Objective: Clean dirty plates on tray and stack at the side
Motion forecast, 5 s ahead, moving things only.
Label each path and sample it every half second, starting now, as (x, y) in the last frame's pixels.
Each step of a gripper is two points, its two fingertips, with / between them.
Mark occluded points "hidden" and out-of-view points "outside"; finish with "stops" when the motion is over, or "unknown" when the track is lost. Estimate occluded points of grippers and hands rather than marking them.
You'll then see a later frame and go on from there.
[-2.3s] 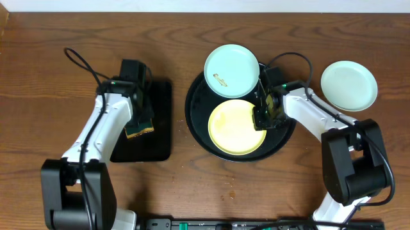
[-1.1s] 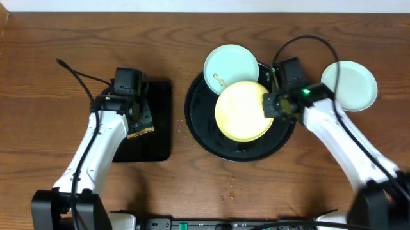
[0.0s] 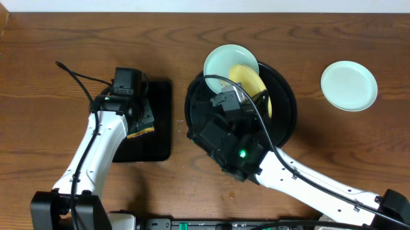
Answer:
yellow plate: (250, 95) (244, 99) (303, 87) (357, 78) (348, 86) stops
pale green plate: (231, 71) (231, 71) (231, 71) (231, 71) (231, 71) (231, 71) (232, 70) (241, 93) (248, 114) stops
robot's left gripper: (130, 119)/(143, 115) (130, 119)/(144, 115) (129, 119)/(144, 115) (129, 119)/(145, 114) (129, 119)/(145, 114) (129, 119)/(145, 114) (129, 119)/(145, 114) (129, 119)/(145, 115) (133, 132)/(135, 131) (128, 136)/(130, 135) (128, 129)/(129, 129)
robot's right gripper: (265, 92)/(265, 92) (261, 94)/(261, 94) (333, 79)/(333, 79) (395, 93)/(396, 94) (357, 90)/(371, 98) (279, 56)/(296, 54) (254, 73)/(261, 71) (268, 86)/(268, 86) (276, 112)/(276, 112) stops

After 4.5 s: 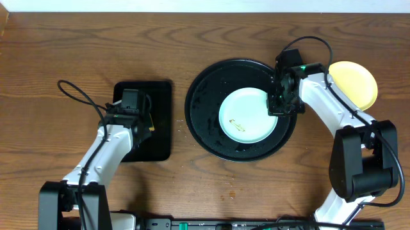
pale green plate: (248, 115) (248, 115) (249, 117) (249, 117) (249, 117) (249, 117) (249, 117) (249, 117) (249, 117) (248, 117) (240, 119)
robot's left gripper: (128, 136)/(130, 135) (128, 129)/(129, 129) (124, 140)/(125, 140) (129, 139)/(130, 139) (125, 121)/(128, 119) (126, 121)/(146, 114) (134, 122)/(153, 114) (139, 122)/(157, 114) (128, 128)/(145, 122) (124, 125)/(145, 118) (123, 126)/(144, 119)
robot's right gripper: (276, 113)/(276, 113) (276, 113)/(276, 113) (273, 112)/(280, 112) (270, 110)/(282, 110) (269, 110)/(283, 110) (264, 109)/(288, 107) (265, 110)/(288, 109) (265, 110)/(288, 108) (264, 108)/(288, 106) (268, 116)/(282, 115) (257, 124)/(265, 126)

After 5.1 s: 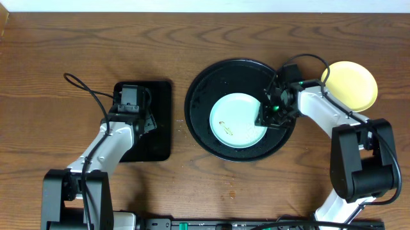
pale green plate: (238, 120) (238, 120) (238, 120) (244, 113) stops
robot's left gripper: (123, 126)/(144, 119) (123, 126)/(144, 120) (123, 127)/(144, 120) (123, 127)/(144, 121) (123, 122)/(145, 117) (133, 122)/(137, 121) (124, 114)/(144, 109) (126, 115)/(142, 111) (123, 117)/(143, 112) (131, 122)/(148, 118) (139, 121)/(141, 121)
robot's right gripper: (256, 123)/(266, 124) (256, 106)/(263, 105) (262, 108)/(263, 108) (271, 112)/(271, 112) (271, 113)/(278, 114) (271, 113)/(279, 114) (271, 113)/(279, 114) (272, 113)/(279, 114) (272, 114)/(279, 114) (271, 114)/(280, 114) (273, 110)/(273, 110)

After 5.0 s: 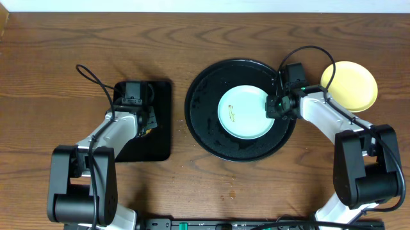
green and yellow sponge: (141, 124) (131, 95) (123, 90) (123, 90) (125, 91) (137, 95) (197, 85) (221, 95) (229, 103) (230, 106) (230, 108)
robot's left gripper: (139, 121)/(141, 121) (130, 101)/(132, 101) (123, 97)/(125, 97) (123, 97)/(125, 96) (125, 98)/(127, 98) (135, 86)/(136, 86) (199, 84)/(200, 84) (228, 85)/(230, 86) (229, 100)/(230, 101) stops
robot's right gripper: (273, 110)/(273, 110) (272, 111)/(274, 111) (263, 111)/(278, 112) (257, 110)/(281, 111) (258, 110)/(281, 111) (271, 110)/(271, 110) stops

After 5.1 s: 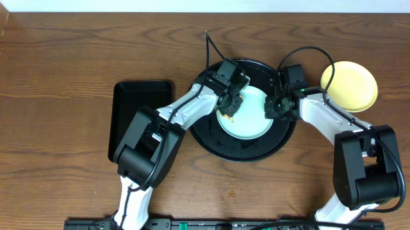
pale green plate: (245, 112) (245, 112) (245, 112) (245, 112) (245, 112) (245, 112) (245, 112) (245, 112) (245, 109) (261, 84) (267, 81)
green and yellow sponge: (230, 108) (230, 109) (233, 111) (239, 114) (244, 117) (240, 93) (169, 101) (142, 123) stops
robot's left gripper: (230, 103)/(231, 104) (229, 108)/(230, 109) (230, 110)/(231, 111) (234, 115)/(235, 115) (242, 122)/(243, 123) (243, 93)/(244, 94) (160, 92)/(161, 92) (130, 116)/(143, 113) (123, 116)/(147, 112) stops
robot's right gripper: (271, 110)/(271, 110) (271, 110)/(271, 110) (271, 110)/(271, 110) (271, 110)/(271, 110) (271, 110)/(271, 110) (271, 110)/(271, 110) (271, 110)/(272, 110) (269, 110)/(275, 111) (273, 101)/(273, 101) (291, 74)/(291, 74) (274, 80)/(274, 80)

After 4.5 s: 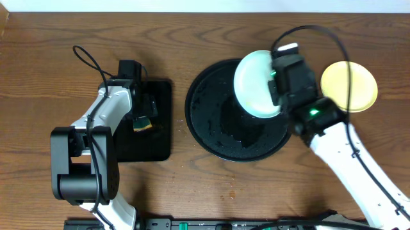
pale green plate: (261, 84) (267, 81) (273, 79) (279, 77) (340, 78) (348, 85) stops
robot's right gripper: (291, 74)/(291, 74) (274, 80)/(274, 80) (266, 82)/(266, 82) (312, 68)/(312, 68) (405, 84)/(405, 84) (363, 87)/(380, 99) (318, 79)/(345, 81) (297, 80)/(323, 79) (295, 82)/(321, 80) (283, 93)/(321, 66) (305, 133)/(356, 117)

